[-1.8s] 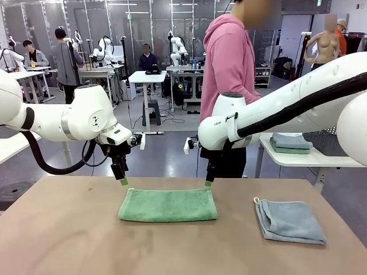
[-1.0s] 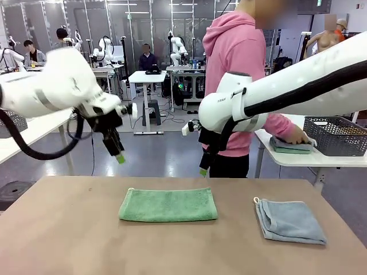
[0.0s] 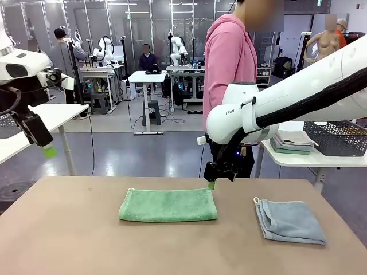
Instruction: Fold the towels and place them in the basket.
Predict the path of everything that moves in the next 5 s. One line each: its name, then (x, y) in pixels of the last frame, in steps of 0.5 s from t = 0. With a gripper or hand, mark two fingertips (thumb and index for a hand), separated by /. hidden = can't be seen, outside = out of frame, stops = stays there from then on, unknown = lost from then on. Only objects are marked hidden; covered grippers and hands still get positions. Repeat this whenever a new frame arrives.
green towel: (168, 205) (168, 205) (168, 205) (168, 205) (168, 205) (168, 205) (169, 206) (170, 206) (186, 205) (185, 204) (177, 207)
dark grey perforated basket: (335, 136) (335, 136) (335, 136) (319, 125) hidden hidden hidden hidden (288, 115) stops
stack of blue and green towels: (291, 144) (291, 144) (291, 144) (291, 144) (290, 143) hidden (302, 77) hidden hidden hidden hidden
folded beige towel: (296, 138) (296, 138) (296, 138) (296, 138) hidden hidden (304, 72) hidden hidden hidden hidden
hand on the left: (247, 148)/(244, 156) (272, 147)/(272, 155) (298, 147)/(299, 155) (303, 146)/(303, 154) (298, 145)/(298, 153) (285, 119)/(288, 126) (297, 83)/(301, 88) (298, 99)/(302, 105) (283, 111)/(287, 117) (253, 140)/(250, 147) (228, 160)/(225, 165)
hand on the right: outside outside outside outside (279, 101)/(283, 104) (272, 99)/(278, 98) (270, 99)/(276, 99) outside outside outside outside
robot's left gripper: (51, 155)/(37, 142) (53, 157)/(40, 144) (0, 143)/outside outside outside stops
robot's right gripper: (230, 180)/(211, 187) (229, 179)/(210, 185) (228, 188)/(207, 192) (225, 199)/(203, 199) (220, 202)/(199, 202) (209, 207)/(208, 207) (209, 205)/(202, 205) (206, 205)/(204, 205) (219, 195)/(218, 196) (199, 178)/(198, 178) (176, 193)/(173, 193)

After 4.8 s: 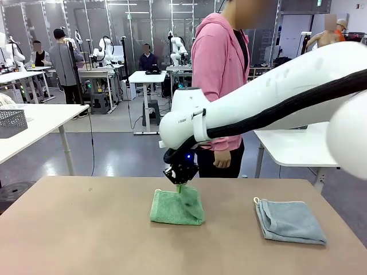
hand on the left: (229, 162)/(227, 167) (225, 157)/(223, 162) (222, 152)/(220, 157) (222, 149)/(220, 154) (207, 151)/(204, 156) (164, 155)/(161, 160) (145, 162)/(143, 167) (154, 163)/(153, 168) (169, 163)/(167, 167) (179, 162)/(177, 167) (180, 161)/(178, 166)
hand on the right: outside outside outside outside (237, 144)/(238, 148) (218, 154)/(218, 160) (209, 159)/(209, 165) (225, 156)/(227, 162) outside outside outside
robot's right gripper: (182, 189)/(180, 189) (172, 193)/(159, 194) (172, 192)/(154, 192) (174, 187)/(151, 186) (174, 188)/(151, 186) (174, 187)/(151, 186) (174, 187)/(151, 186) (179, 176)/(156, 172) (202, 185)/(181, 176) (204, 204)/(186, 191) (205, 209)/(189, 194)

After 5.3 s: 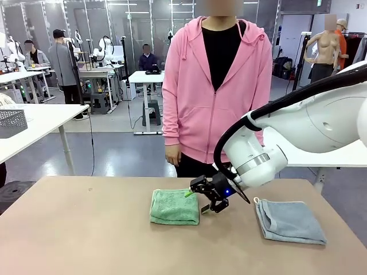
green towel: (174, 207) (170, 206) (167, 206) (166, 206) (170, 204) (194, 194) (236, 189) (269, 200) (286, 212) (287, 216) (289, 220)
hand on the left: (179, 161)/(178, 166) (170, 161)/(169, 165) (162, 161)/(161, 165) (156, 161)/(155, 166) (158, 162)/(156, 167) (165, 162)/(163, 167) (167, 160)/(166, 165) (169, 161)/(166, 166) (169, 163)/(167, 168) (170, 163)/(168, 168) (172, 163)/(170, 168)
hand on the right: outside outside outside outside outside (231, 162)/(234, 168) (232, 160)/(236, 167) (234, 165)/(236, 170) (235, 165)/(236, 171) (237, 166)/(238, 172) (239, 167)/(239, 173)
robot's right gripper: (199, 211)/(186, 196) (186, 206)/(182, 202) (183, 208)/(181, 205) (182, 207)/(181, 206) (183, 205)/(181, 204) (200, 176)/(199, 176) (237, 171)/(235, 171) (272, 181)/(270, 180) (302, 200)/(295, 200) (333, 209)/(308, 212) (332, 209)/(304, 212)

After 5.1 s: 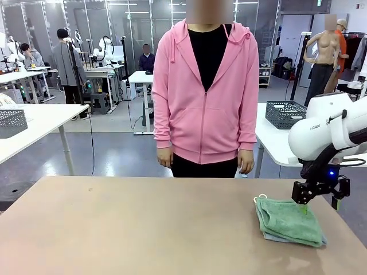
green towel: (289, 221) (289, 221) (289, 221) (289, 221) (289, 221) (285, 217) (277, 177) (268, 126) (268, 96) (278, 101) (290, 112)
blue-grey towel: (290, 222) (290, 222) (290, 222) (290, 222) (290, 222) (286, 220) (275, 182) (266, 131) (267, 102) hidden hidden
hand on the left: (172, 163)/(170, 168) (176, 162)/(174, 167) (181, 160)/(179, 165) (186, 159)/(184, 163) (181, 151)/(179, 156) (180, 143)/(177, 148) (181, 151)/(178, 155) (204, 170)/(201, 175) (199, 170)/(204, 172) (210, 162)/(217, 164) (227, 153)/(235, 156)
hand on the right: (239, 167)/(240, 173) (242, 169)/(242, 175) (245, 172)/(244, 177) (247, 174)/(247, 179) (303, 187)/(311, 199) (293, 203)/(311, 212) (279, 161)/(288, 169) (263, 114)/(269, 121) (257, 90)/(264, 96) (268, 97)/(275, 99) (283, 110)/(290, 108)
robot's right gripper: (333, 209)/(304, 212) (333, 209)/(305, 213) (333, 208)/(305, 212) (348, 146)/(318, 150) outside/(365, 108) outside outside stops

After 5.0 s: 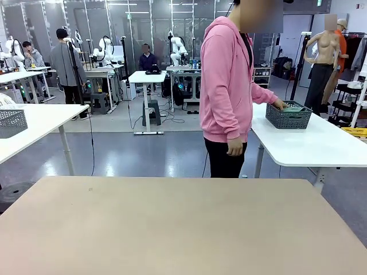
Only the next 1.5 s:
hand on the left: (227, 153)/(235, 156) (236, 152)/(243, 155) (216, 159)/(222, 161) (196, 165)/(202, 167)
hand on the right: (283, 110)/(290, 108) (279, 100)/(284, 99) outside outside

